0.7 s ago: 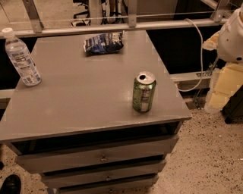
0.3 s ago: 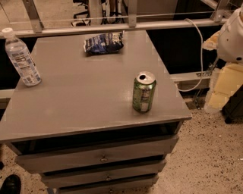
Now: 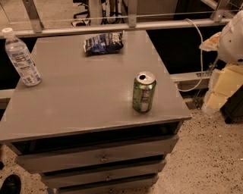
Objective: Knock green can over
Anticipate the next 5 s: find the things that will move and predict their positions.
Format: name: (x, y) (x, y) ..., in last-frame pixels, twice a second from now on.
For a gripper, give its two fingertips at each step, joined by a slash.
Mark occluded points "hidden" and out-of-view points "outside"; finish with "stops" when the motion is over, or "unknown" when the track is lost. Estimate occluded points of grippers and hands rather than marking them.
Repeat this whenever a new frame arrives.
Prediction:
green can: (144, 92) (144, 92) (144, 92) (144, 92) (143, 91) (130, 84) (116, 77) (109, 72) (116, 70) (123, 67) (127, 66)
robot gripper: (200, 47)/(205, 111) (187, 60)/(189, 115) (173, 66)/(172, 115) (158, 67)/(155, 112) (142, 66)/(138, 109) (131, 58)/(128, 100) (121, 50)/(118, 92) (116, 45)/(113, 87) (122, 49)/(121, 89) (127, 52)/(128, 92) (131, 55)/(132, 93)

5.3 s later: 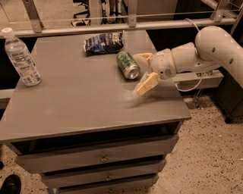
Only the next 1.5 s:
robot gripper: (133, 57)/(135, 94) (136, 56)/(138, 94) (147, 52)/(148, 91) (156, 50)/(157, 89)

